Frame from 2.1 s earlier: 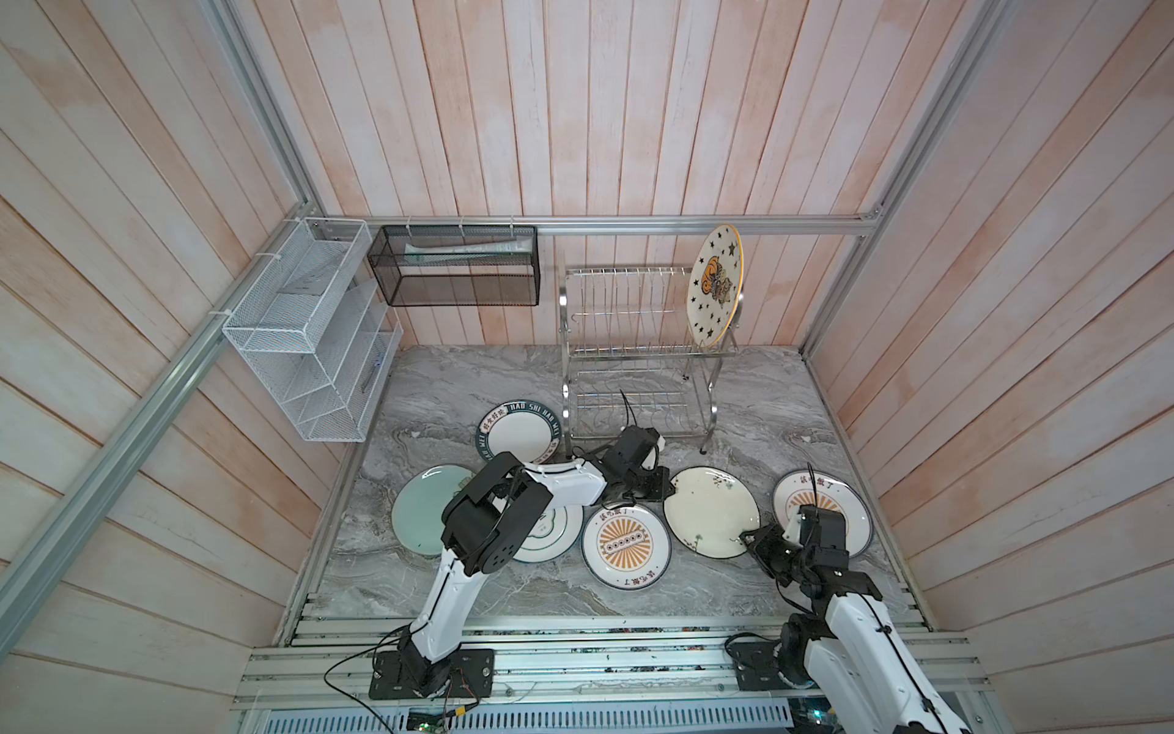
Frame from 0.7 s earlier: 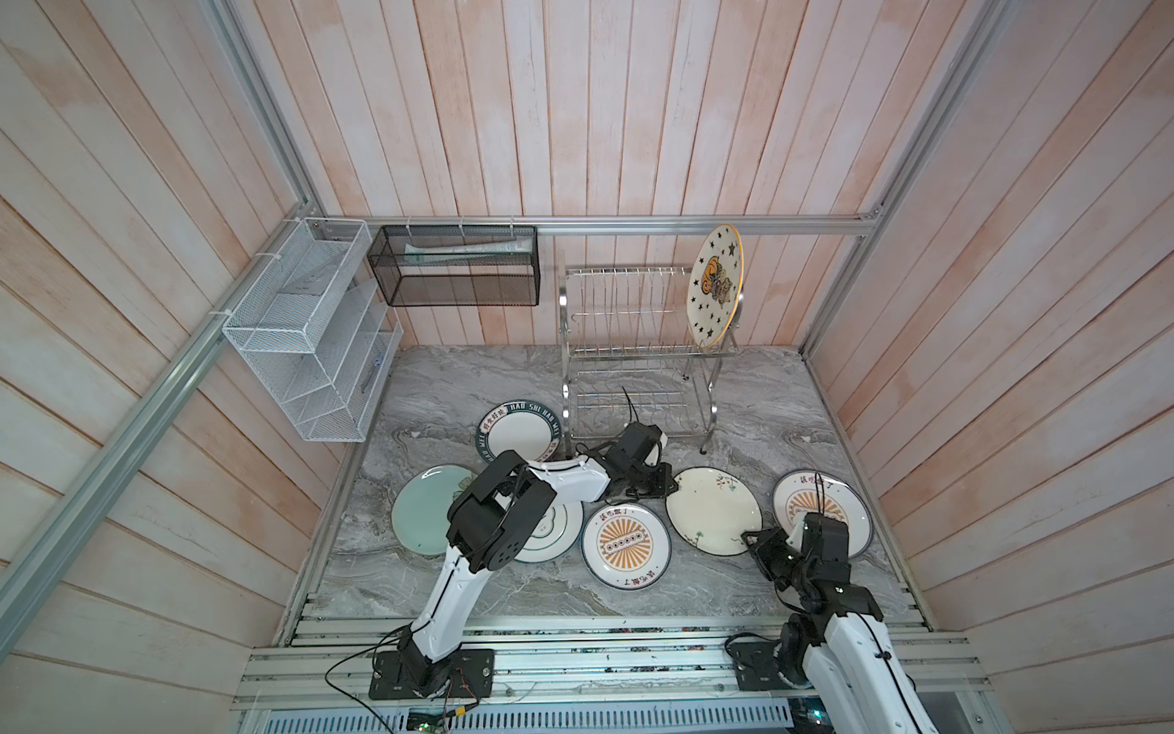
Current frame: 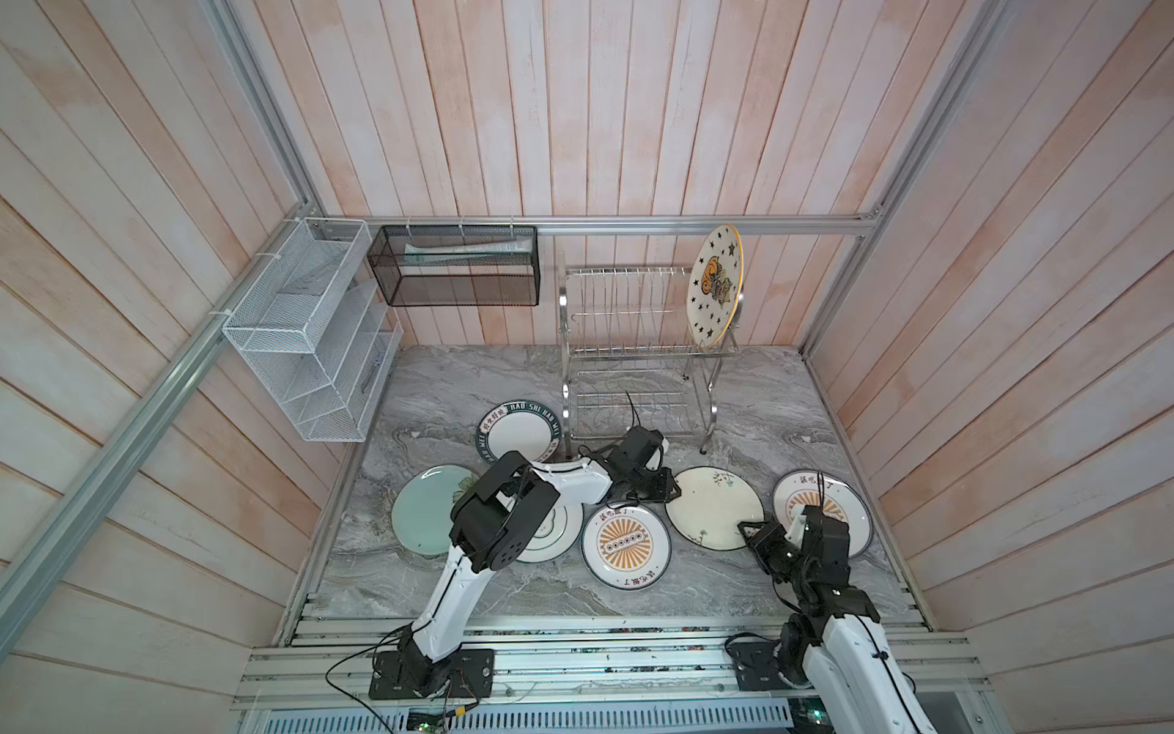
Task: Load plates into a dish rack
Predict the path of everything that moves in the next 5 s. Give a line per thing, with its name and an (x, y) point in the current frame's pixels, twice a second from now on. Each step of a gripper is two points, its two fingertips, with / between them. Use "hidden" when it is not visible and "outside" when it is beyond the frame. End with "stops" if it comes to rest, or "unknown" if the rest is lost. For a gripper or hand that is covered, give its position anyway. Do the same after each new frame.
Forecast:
cream floral plate: (715, 508) (715, 508) (715, 506) (714, 503) (710, 506) (706, 505) (700, 497) (689, 486) (659, 482) (634, 473) (613, 473)
robot's left gripper: (674, 495)/(682, 494) (674, 496)/(679, 496) (674, 495)/(678, 495) (670, 495)/(684, 495) (664, 501)/(682, 502) (658, 494)/(676, 494) (628, 473)/(646, 471) (580, 470)/(597, 466) (569, 480)/(583, 477) stops
robot's right gripper: (741, 524)/(747, 535) (740, 524)/(746, 536) (743, 530)/(745, 532) (744, 525)/(745, 526) (743, 527)/(743, 528) (741, 523)/(741, 524) (736, 514)/(737, 515) (731, 502)/(731, 503) (695, 489)/(696, 490) (672, 476)/(673, 476) (652, 472)/(652, 472)

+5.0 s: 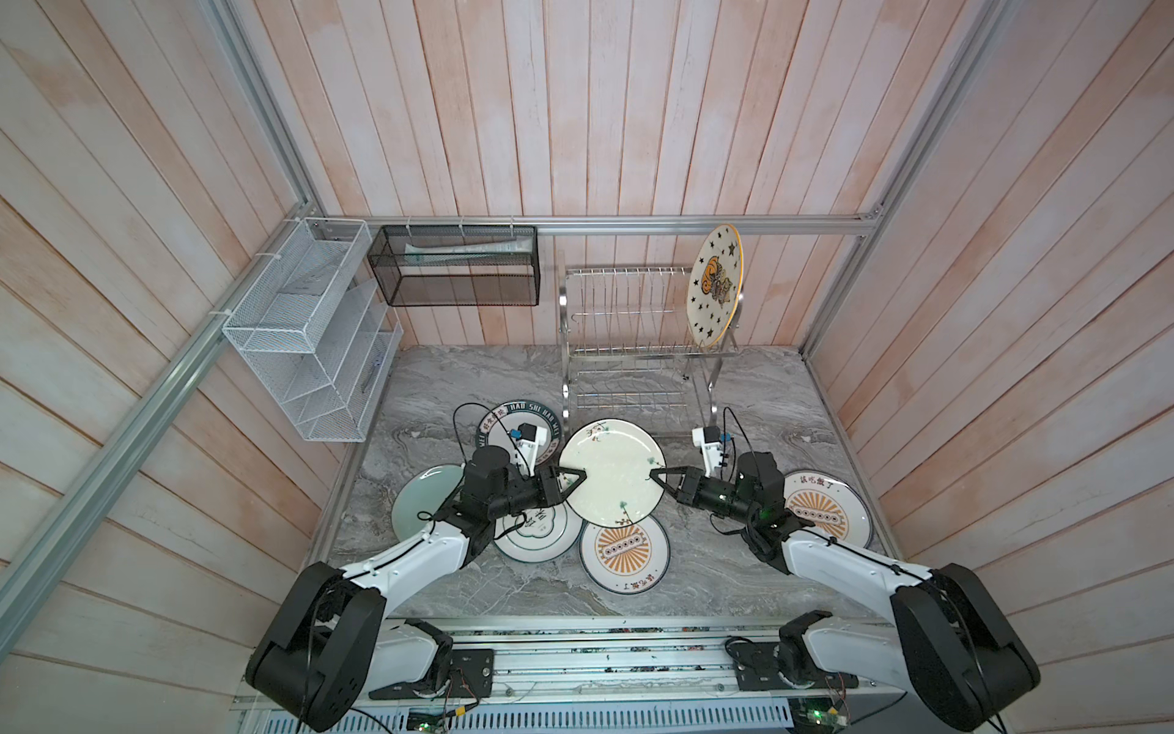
robot's right gripper: (652, 472)/(652, 472) (648, 469)/(648, 469) (646, 466)/(647, 466) (638, 465)/(641, 466) (634, 462)/(636, 463) (628, 462)/(630, 463) (632, 460)/(633, 460) (631, 468)/(634, 469) stops

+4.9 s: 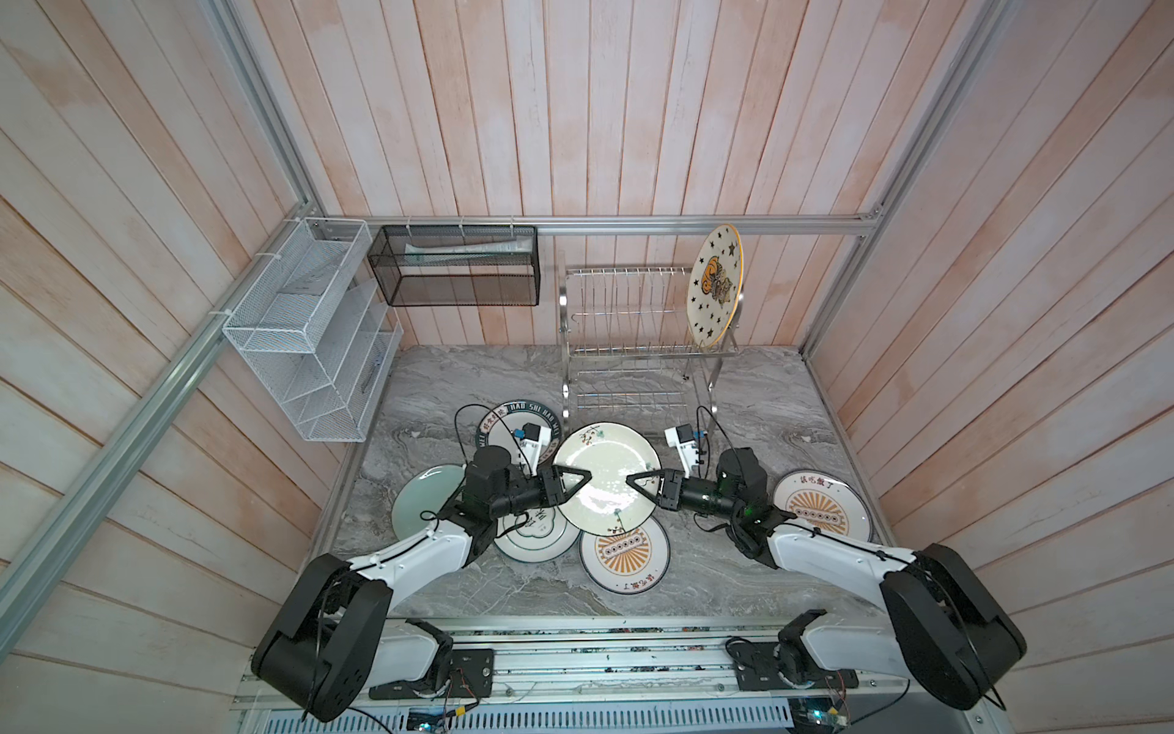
cream floral plate: (607, 479) (631, 456) (656, 418) (667, 338) (680, 271) (698, 261) (694, 267) (690, 278) stops
robot's right gripper: (628, 478)/(629, 478) (654, 462)/(657, 462) (679, 424)/(683, 423) (692, 342)/(697, 341) (696, 280)/(703, 280) (709, 265)/(716, 266) (704, 270)/(712, 271) (702, 280)/(709, 280) stops

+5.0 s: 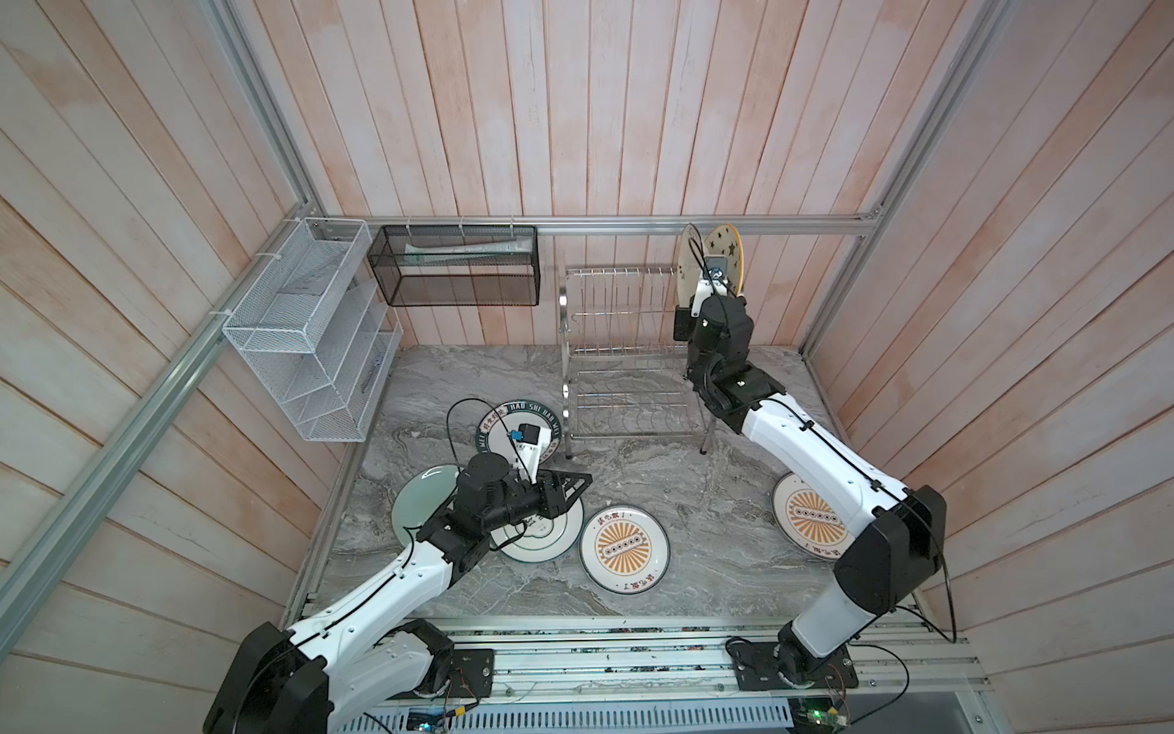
robot's left gripper: (579, 477)/(591, 479) (579, 477)/(591, 479) (579, 477)/(591, 479) (579, 478)/(591, 480) (579, 479)/(592, 481) (576, 475)/(589, 477) (575, 471)/(588, 472) (544, 464)/(558, 461) (475, 503)/(486, 488) (463, 551)/(471, 531) (458, 572)/(464, 550)
robot's right gripper: (702, 289)/(709, 289) (699, 299)/(706, 299) (695, 290)/(716, 291) (701, 275)/(728, 277) (725, 259)/(761, 261) (722, 306)/(759, 299) (698, 393)/(727, 390) (676, 430)/(698, 430) (668, 434)/(688, 434) (662, 440)/(682, 439) (662, 445)/(681, 444)

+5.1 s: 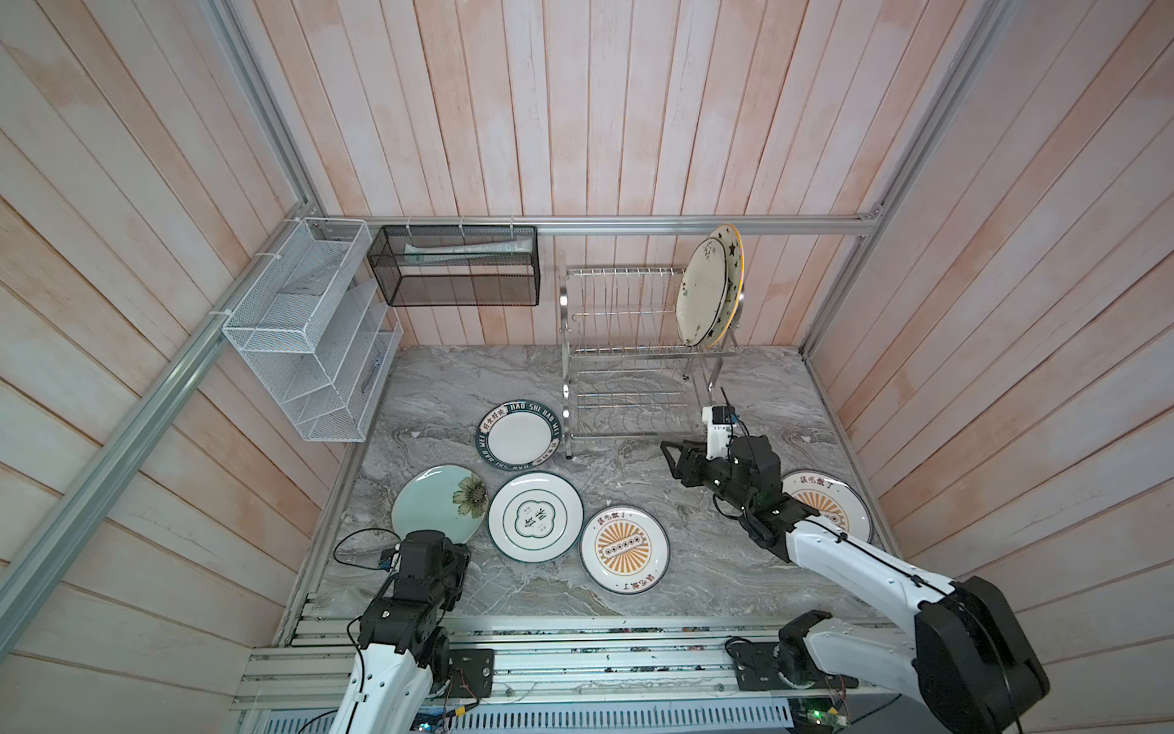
mint green flower plate: (440, 510) (440, 508) (447, 501) (458, 493) stops
robot's left gripper: (458, 569)/(464, 547) (456, 559)/(460, 538) (457, 543)/(459, 533) (452, 534)/(452, 533) (451, 536)/(451, 535) (450, 536)/(450, 535) (450, 529)/(450, 528) (447, 527)/(448, 526) stops

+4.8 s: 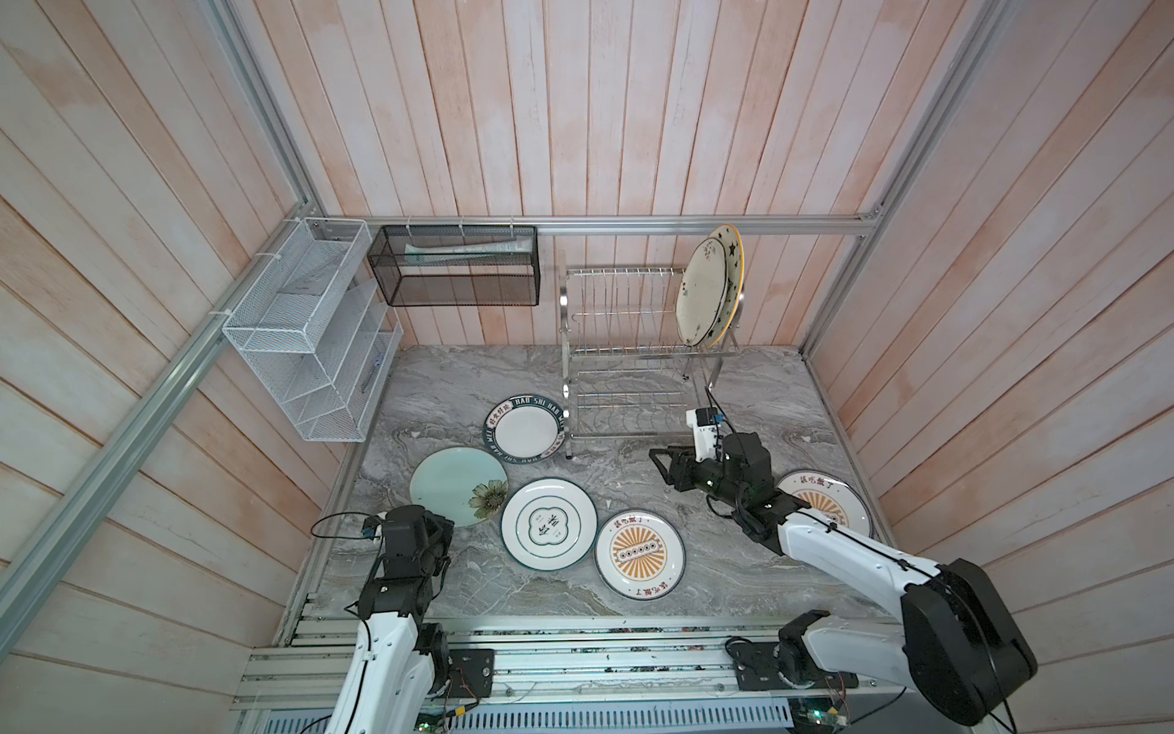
mint green flower plate: (459, 488) (466, 486) (475, 484) (484, 480) (498, 475) (510, 480) (519, 475) (526, 470) (539, 462) stops
robot's left gripper: (442, 521)/(442, 520) (447, 518)/(447, 517) (456, 517)/(456, 516) (459, 512)/(460, 511) (469, 505)/(470, 505) (477, 508)/(478, 508) (484, 502)/(484, 501) (489, 496)/(490, 495) (502, 489)/(503, 488) stops
robot's right gripper: (651, 452)/(667, 450) (645, 454)/(660, 451) (626, 463)/(641, 461) (598, 473)/(612, 473) (591, 470)/(605, 470) (580, 474)/(595, 475) (563, 481)/(575, 482) (556, 475)/(565, 475) (555, 474)/(562, 475) (561, 468)/(566, 469) (563, 462)/(565, 463)

